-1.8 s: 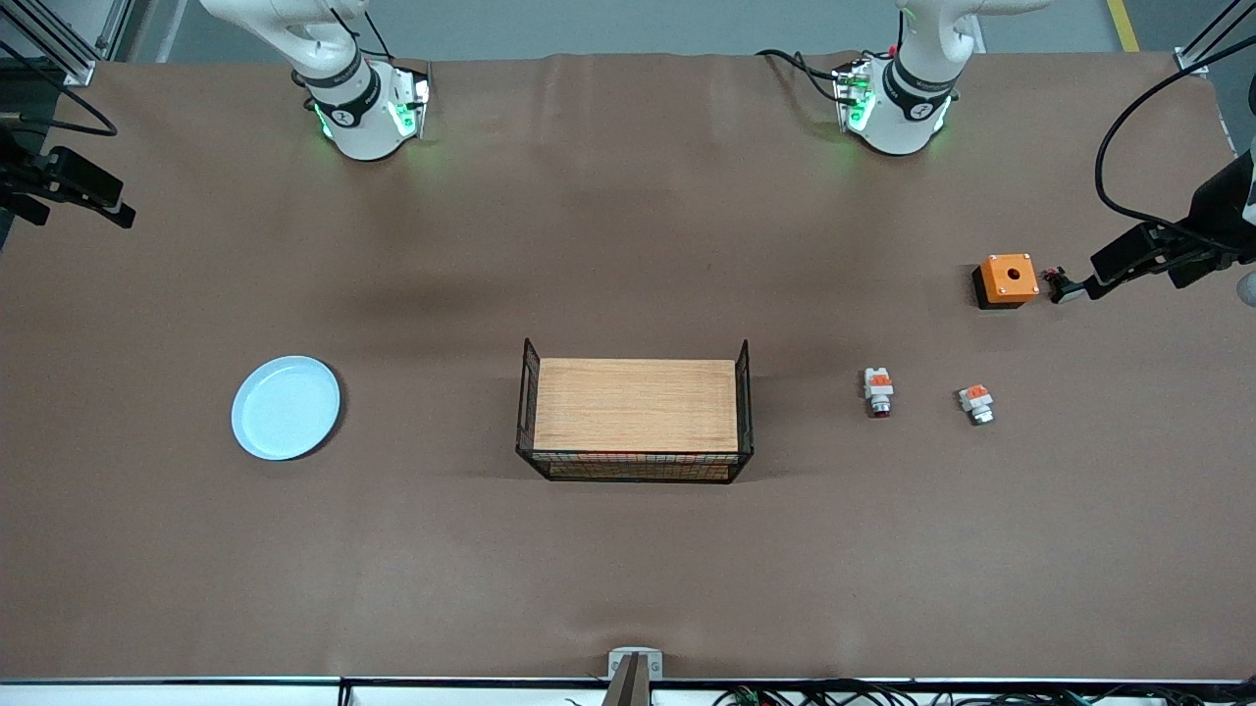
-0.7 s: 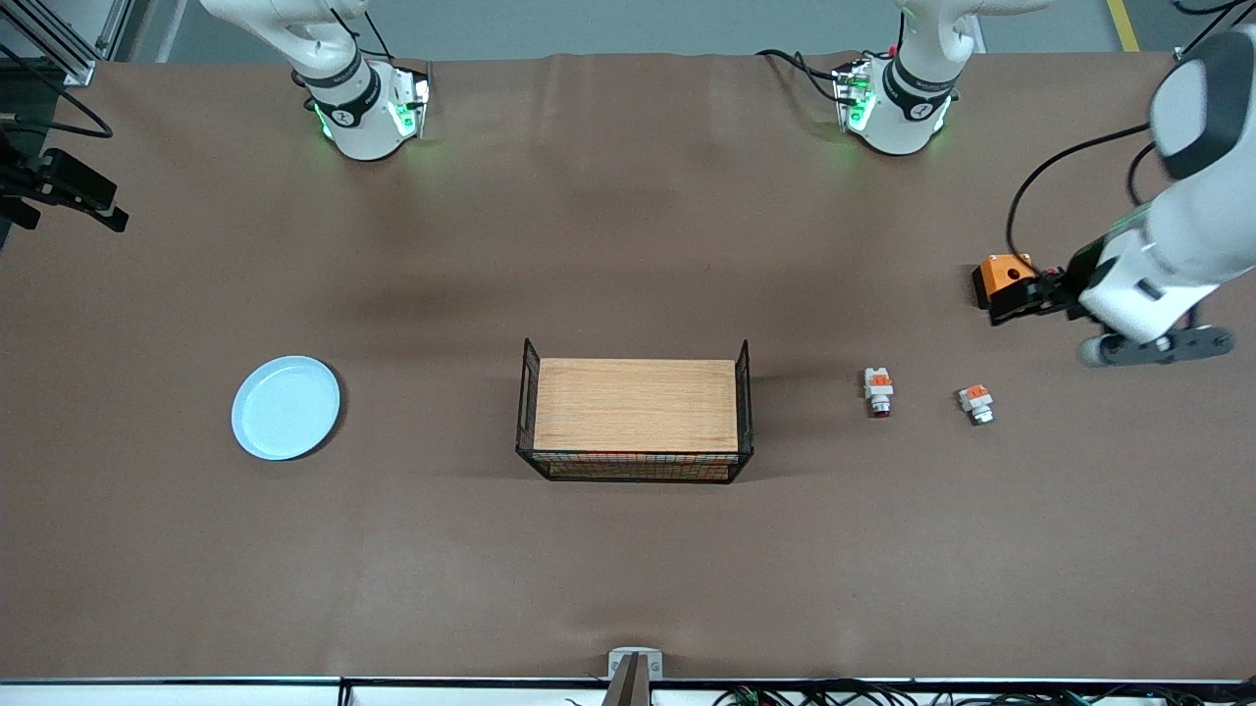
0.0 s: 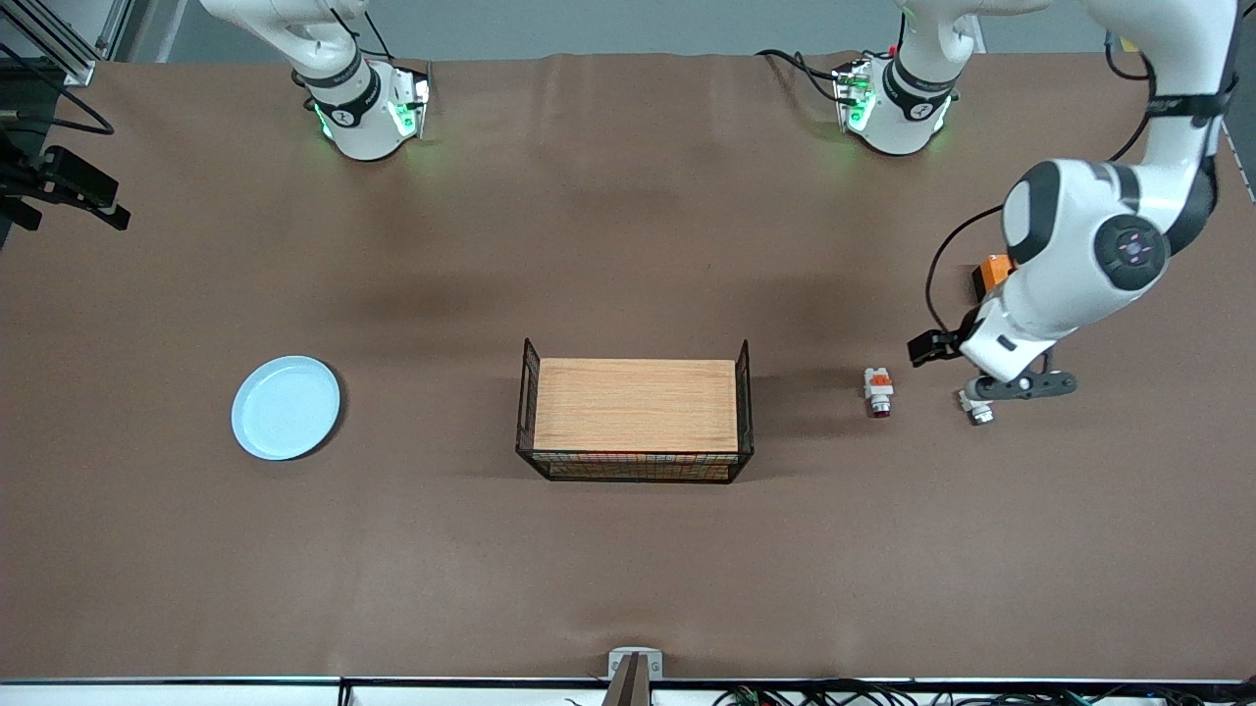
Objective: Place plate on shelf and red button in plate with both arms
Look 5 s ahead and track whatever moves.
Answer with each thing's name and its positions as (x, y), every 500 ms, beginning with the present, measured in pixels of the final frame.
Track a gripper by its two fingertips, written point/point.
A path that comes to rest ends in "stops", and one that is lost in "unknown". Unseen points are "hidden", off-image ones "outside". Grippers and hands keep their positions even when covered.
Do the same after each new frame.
red push button: (877, 390) (877, 390) (877, 390) (877, 391) (879, 397) (896, 403) (929, 396) (926, 378) (883, 347) (858, 316) (842, 307)
robot's left gripper: (915, 362)/(971, 359) (871, 386)/(923, 385) (854, 388)/(903, 388) (855, 387)/(890, 387) (862, 390)/(884, 389) (877, 397)/(900, 397) (914, 396)/(941, 393) (906, 369)/(934, 363) (861, 345)/(888, 334) (831, 319)/(852, 300) (821, 315)/(839, 295)
robot's right gripper: (42, 223)/(124, 223) (43, 222)/(124, 221) (44, 220)/(125, 219) (44, 219)/(125, 219) (46, 237)/(124, 239) (92, 352)/(158, 354) (139, 400)/(196, 403) (189, 409)/(241, 411) (200, 410)/(249, 410) (216, 408)/(252, 408) (237, 407)/(243, 407)

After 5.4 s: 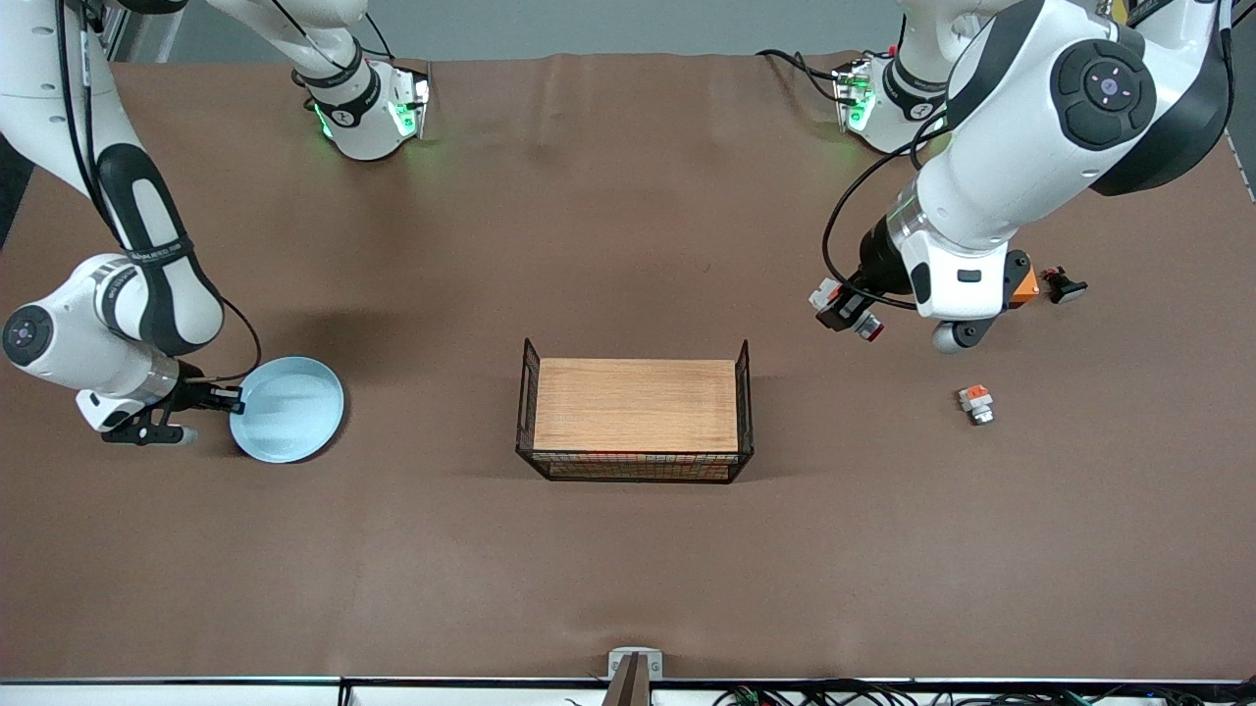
light blue plate: (286, 410) (267, 394) (287, 377) (385, 360) (493, 345) (566, 365) (596, 378) (615, 385) (634, 392) stops
robot's right gripper: (234, 407)/(236, 407) (211, 390)/(212, 391) (214, 341)/(216, 342) (360, 301)/(361, 303) (476, 275)/(476, 277) (568, 297)/(568, 300) (628, 315)/(627, 317) (645, 321)/(645, 323) (643, 333)/(643, 335) (645, 337)/(644, 339) (644, 332)/(641, 356)

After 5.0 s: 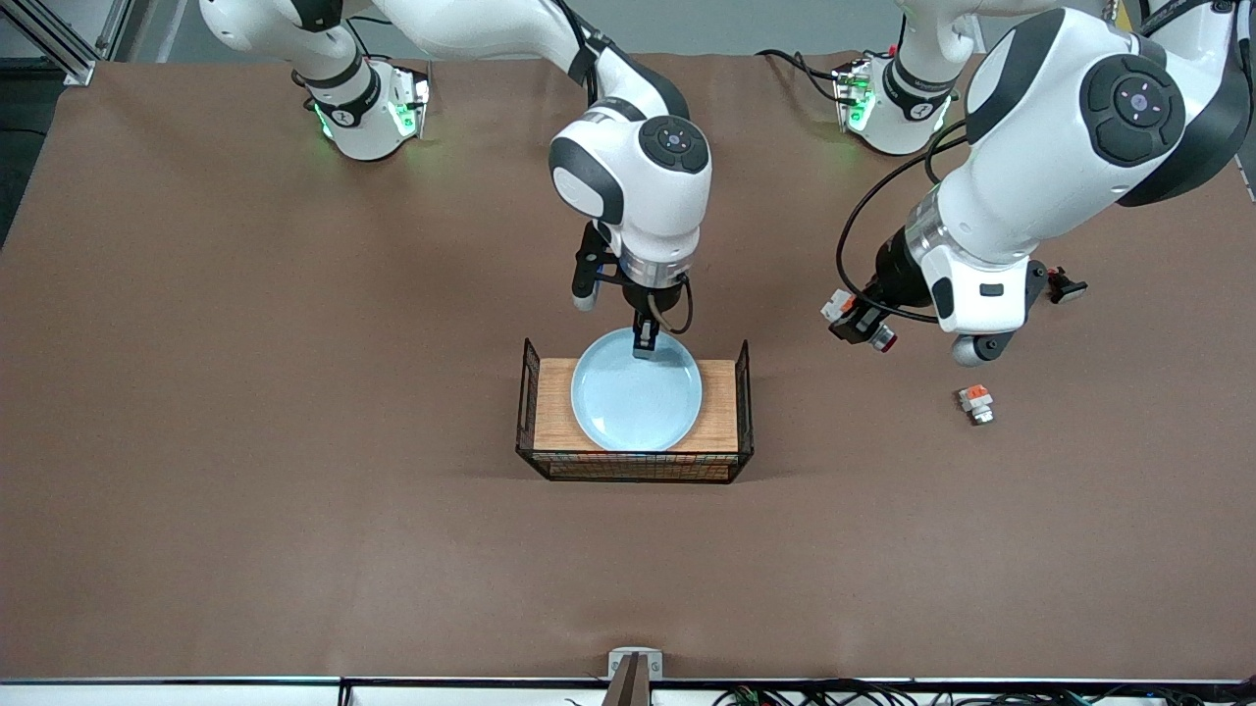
red push button: (858, 322) (858, 322) (858, 322) (824, 309) (731, 306) (669, 321) (647, 351) (643, 371) (643, 383) (642, 395) (641, 402)
robot's left gripper: (837, 331)/(854, 309) (836, 331)/(854, 309) (836, 331)/(854, 309) (807, 320)/(823, 297) (709, 311)/(721, 286) (650, 334)/(655, 307) (635, 366)/(635, 340) (629, 401)/(628, 377) (632, 411)/(631, 387) stops
robot's right gripper: (644, 332)/(641, 356) (652, 320)/(644, 370) (615, 325)/(620, 382) (478, 302)/(521, 355) (308, 311)/(376, 345) (156, 328)/(232, 344) (117, 315)/(193, 327) (111, 303)/(184, 312) (76, 281)/(152, 288) (55, 280)/(135, 287) (43, 272)/(124, 280)

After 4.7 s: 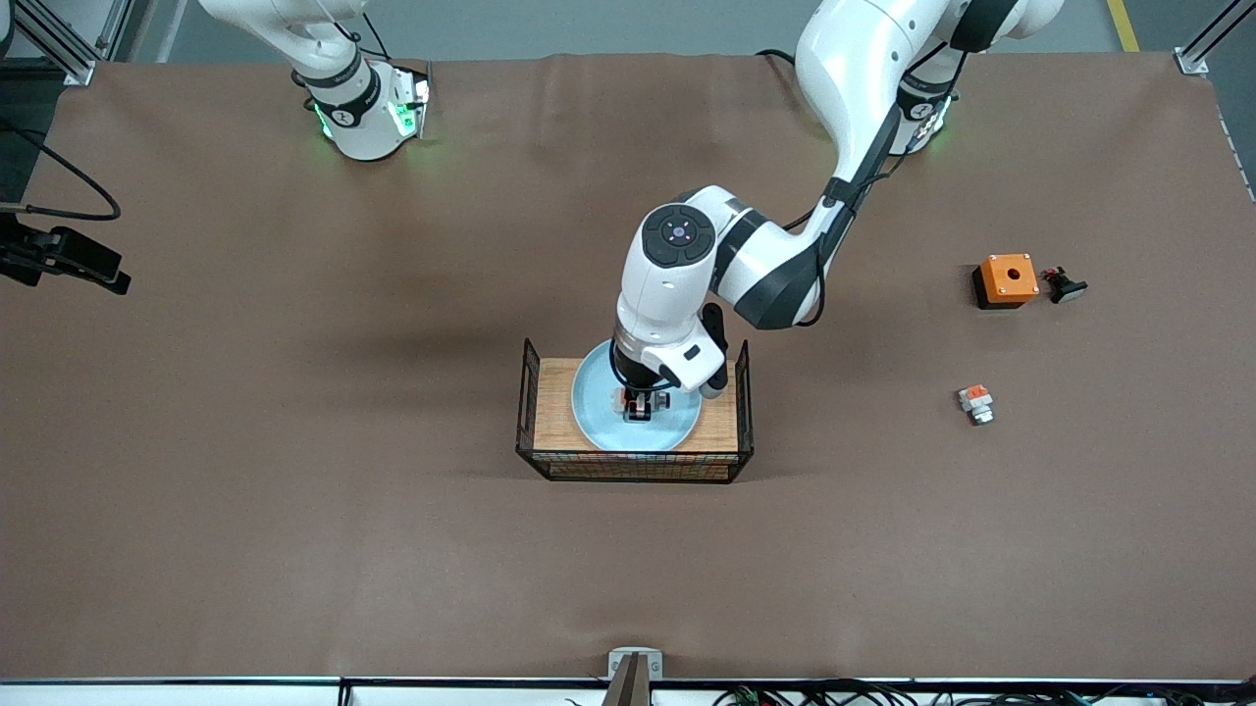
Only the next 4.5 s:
robot's left gripper: (630, 415)/(630, 391) (628, 425)/(629, 382) (646, 428)/(644, 369) (728, 404)/(732, 341) (833, 329)/(867, 283) (940, 318)/(997, 294) (1071, 291)/(1138, 283) (1094, 295)/(1168, 291) (1078, 311)/(1156, 311) (1095, 315)/(1174, 312)
robot's right gripper: (41, 278)/(123, 286) (47, 264)/(128, 272) (49, 214)/(129, 222) (41, 194)/(122, 201) (54, 193)/(132, 198) (28, 189)/(107, 193) (37, 189)/(118, 192) (36, 190)/(116, 193) (29, 196)/(111, 199) (27, 199)/(109, 202)

